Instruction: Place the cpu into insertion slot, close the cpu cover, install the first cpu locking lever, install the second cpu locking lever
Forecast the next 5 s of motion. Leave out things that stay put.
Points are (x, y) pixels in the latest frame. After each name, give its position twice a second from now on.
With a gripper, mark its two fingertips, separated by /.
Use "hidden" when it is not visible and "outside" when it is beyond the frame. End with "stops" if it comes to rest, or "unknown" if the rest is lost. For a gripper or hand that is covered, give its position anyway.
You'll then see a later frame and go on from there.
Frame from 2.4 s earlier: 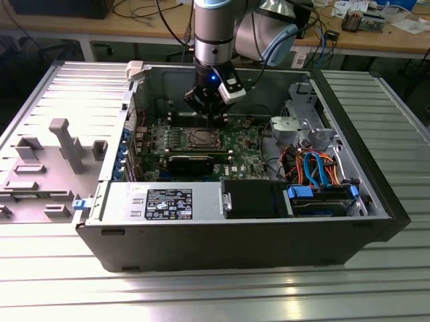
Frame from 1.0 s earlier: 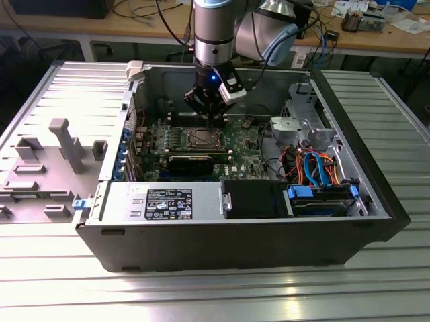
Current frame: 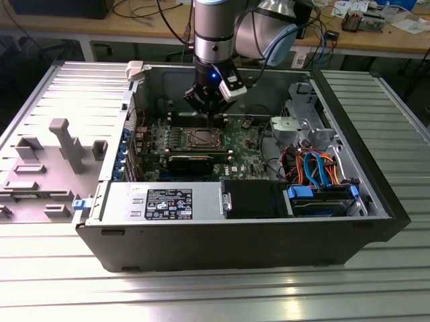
gripper: (210, 124)/(210, 124) (211, 123)/(210, 123) (211, 124)/(210, 124) (211, 125)/(210, 125) (211, 125)/(210, 125) (211, 123)/(211, 123) (211, 125)/(211, 125) (212, 124)/(211, 124) (212, 129)/(212, 129) (212, 131)/(212, 131) (210, 134)/(210, 134)

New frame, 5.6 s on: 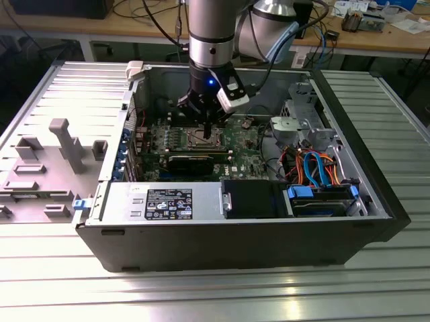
gripper: (207, 135)/(207, 135) (206, 135)/(206, 135) (205, 136)/(204, 136) (204, 140)/(204, 140) (200, 140)/(199, 140) (193, 141)/(193, 141) (191, 141)/(190, 141) stops

